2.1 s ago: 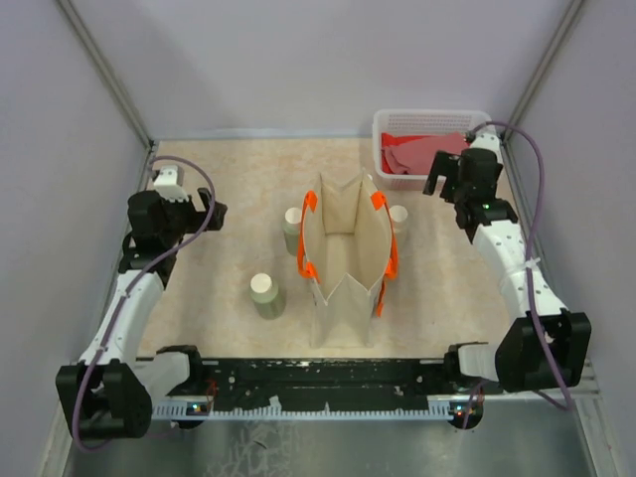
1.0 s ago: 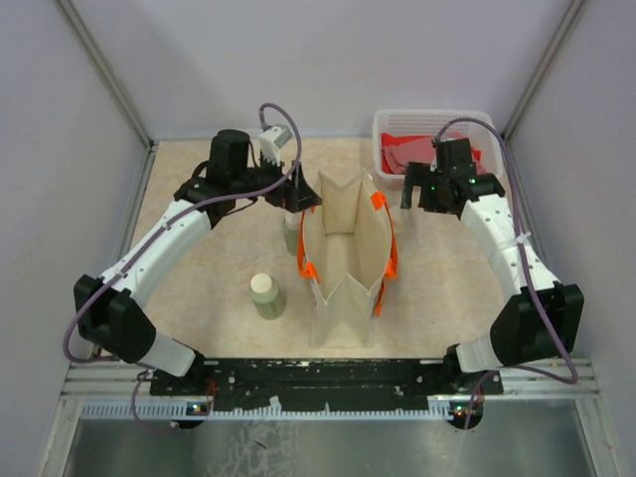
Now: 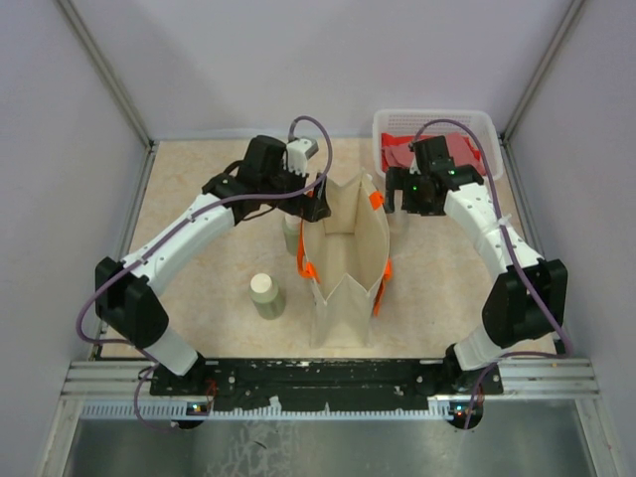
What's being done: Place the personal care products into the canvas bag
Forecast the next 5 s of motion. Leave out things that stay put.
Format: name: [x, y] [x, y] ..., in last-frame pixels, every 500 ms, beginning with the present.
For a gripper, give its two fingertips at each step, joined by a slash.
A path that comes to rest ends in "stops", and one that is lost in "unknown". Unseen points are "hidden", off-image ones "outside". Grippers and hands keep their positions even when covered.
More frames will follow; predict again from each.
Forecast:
canvas bag with orange handles: [346, 260] [346, 260] [346, 260] [345, 260] [344, 259] [335, 262] [332, 270] stops
beige bottle: [397, 226] [397, 226] [397, 226] [397, 226] [397, 226] [397, 226] [397, 226] [397, 226] [403, 208] [389, 144] [354, 197]
robot's left gripper: [303, 201]/[330, 213] [290, 188]/[321, 199] [290, 177]/[321, 190] [301, 186]/[316, 193] [314, 200]/[318, 202] [313, 201]/[314, 201] [314, 211]/[315, 212] stops
robot's right gripper: [385, 211]/[420, 213] [388, 210]/[423, 212] [390, 207]/[426, 208] [390, 207]/[426, 208] [389, 207]/[425, 209] [386, 211]/[421, 212] [384, 226]/[408, 226] [385, 227]/[405, 226] [395, 200]/[420, 198] [388, 138]/[415, 133] [354, 195]/[375, 186]

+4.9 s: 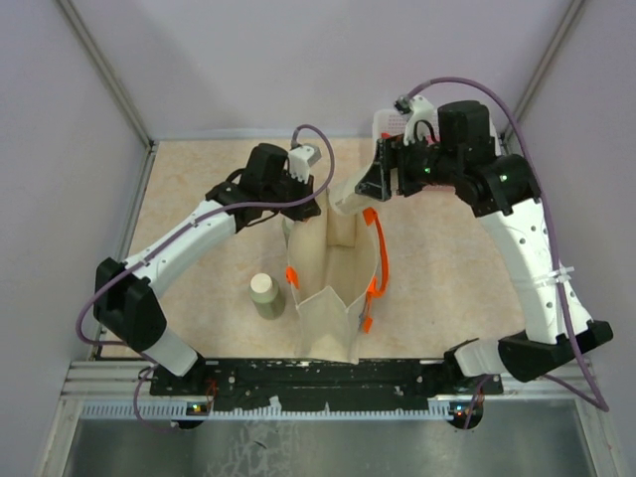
canvas bag with orange handles: [332, 271] [332, 271] [333, 272] [331, 273] [345, 265] [356, 258] stops
beige bottle: [355, 192] [344, 233] [342, 244] [343, 244] [349, 237] [353, 232] stops
robot's left gripper: [319, 211]/[319, 212] [315, 211]/[316, 211] [312, 212]/[313, 212] [309, 218]/[310, 218] [312, 214]/[313, 215] [316, 210]/[316, 210] [318, 209]/[319, 209] [318, 209]/[318, 209] [318, 209]/[318, 210] [307, 206]/[329, 215] [274, 190]/[308, 200]
robot's right gripper: [358, 187]/[380, 179] [337, 231]/[359, 219] [336, 242]/[360, 232] [331, 243]/[354, 234] [343, 228]/[365, 219] [341, 226]/[364, 217] [339, 218]/[371, 206] [360, 178]/[400, 168] [357, 159]/[391, 154] [345, 157]/[379, 149] [365, 170]/[402, 160]

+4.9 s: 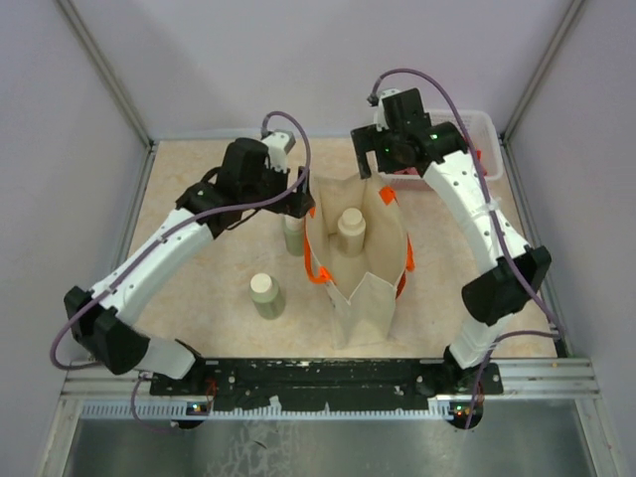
green bottle with white cap: [295, 234] [295, 234] [295, 234] [296, 234] [296, 234] [289, 224] [283, 210] [290, 179] [324, 197] [344, 229] [351, 241]
robot's left gripper: [281, 192]/[313, 203] [259, 207]/[294, 215] [266, 213]/[297, 222] [279, 220]/[308, 230] [285, 221]/[312, 231] [288, 225]/[310, 233] [267, 189]/[292, 198] [267, 152]/[292, 166] [313, 182]/[330, 198] [345, 211]/[361, 229] [351, 220]/[367, 238]
robot's right gripper: [362, 171]/[399, 161] [372, 192]/[409, 182] [375, 210]/[406, 201] [392, 207]/[400, 205] [398, 208]/[403, 206] stops

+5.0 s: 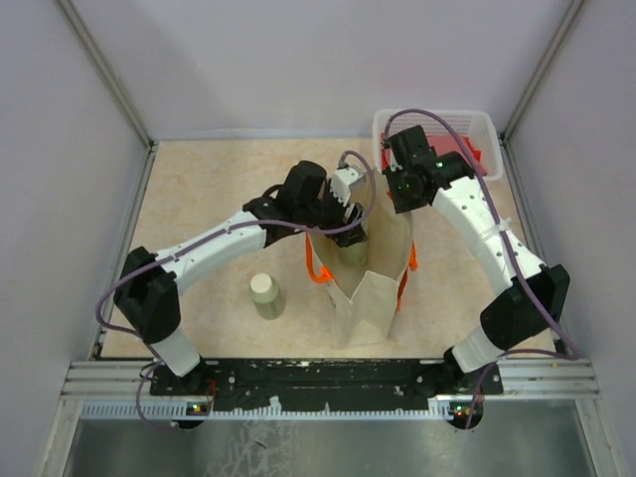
beige bottle: hidden hidden hidden hidden [341, 238] [341, 238] [338, 241] [331, 246] [331, 252] stops
green bottle with white cap: [352, 241] [362, 248] [364, 248] [365, 240] [370, 232] [370, 233] [369, 240] [363, 253] [357, 266] stops
robot's left gripper: [351, 220]/[366, 237] [358, 229]/[373, 247] [360, 224]/[376, 242] [359, 217]/[377, 235] [369, 201]/[387, 218] [369, 209]/[387, 226] [373, 216]/[387, 234] [368, 243]/[378, 263] [366, 236]/[379, 260] [357, 179]/[380, 204] [274, 179]/[308, 187]
robot's right gripper: [400, 208]/[406, 207] [400, 209]/[406, 207] [401, 209]/[406, 207] [401, 210]/[405, 208] [405, 213]/[408, 212] [409, 213]/[412, 212] [411, 212]/[415, 211] [412, 212]/[417, 210] [414, 212]/[418, 211] [411, 213]/[422, 209] [397, 184]/[434, 176]

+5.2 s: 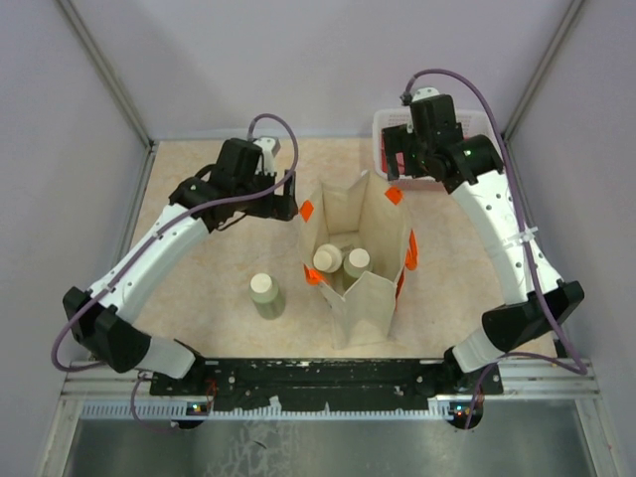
green bottle with white cap: [266, 296] [266, 296] [266, 296] [266, 296] [266, 296] [266, 296] [266, 296] [260, 274] [253, 247] [254, 219] [295, 205]
robot's left gripper: [262, 204]/[297, 210] [252, 266]/[285, 265] [242, 286]/[276, 283] [244, 288]/[278, 285] [247, 290]/[281, 288] [248, 293]/[282, 292] [253, 293]/[287, 292] [256, 293]/[283, 293] [253, 258]/[282, 258] [226, 210]/[258, 210] [284, 187]/[308, 201]

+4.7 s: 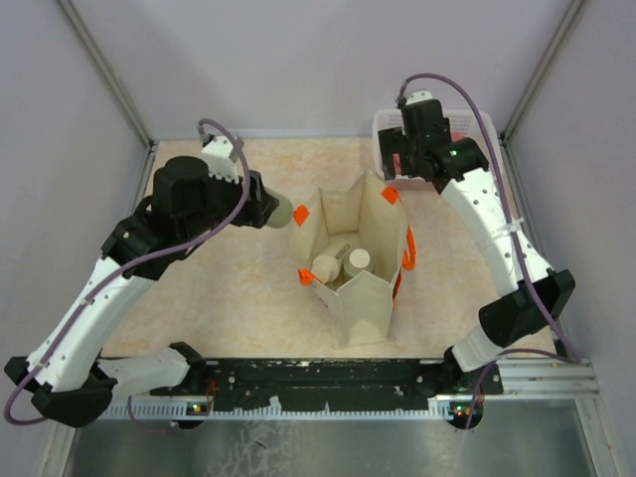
canvas bag with orange handles: [355, 257] [354, 257] [357, 258] [360, 259] [365, 259] stops
beige bottle: [331, 261] [332, 262] [333, 265] [333, 267] hidden [349, 272] stops
green bottle with white cap: [356, 270] [359, 271] [373, 276] [381, 279] [376, 277] [381, 274] [383, 269] [386, 266] [381, 276] stops
green bottle with white cap: [266, 205] [315, 210] [343, 239] [354, 260] [353, 276] [370, 282] [370, 285] [372, 294] stops
robot's left gripper: [248, 193]/[277, 200] [319, 199]/[338, 215] [339, 234]/[356, 250] [349, 259]/[361, 277] [360, 266]/[369, 284] [376, 269]/[384, 286] [380, 270]/[387, 287] [384, 252]/[395, 276] [356, 167]/[381, 192] [291, 142]/[319, 152] [329, 168]/[341, 186]
robot's right gripper: [394, 167]/[432, 160] [391, 188]/[428, 181] [397, 222]/[414, 218] [412, 221]/[413, 221] [415, 217]/[415, 216] stops

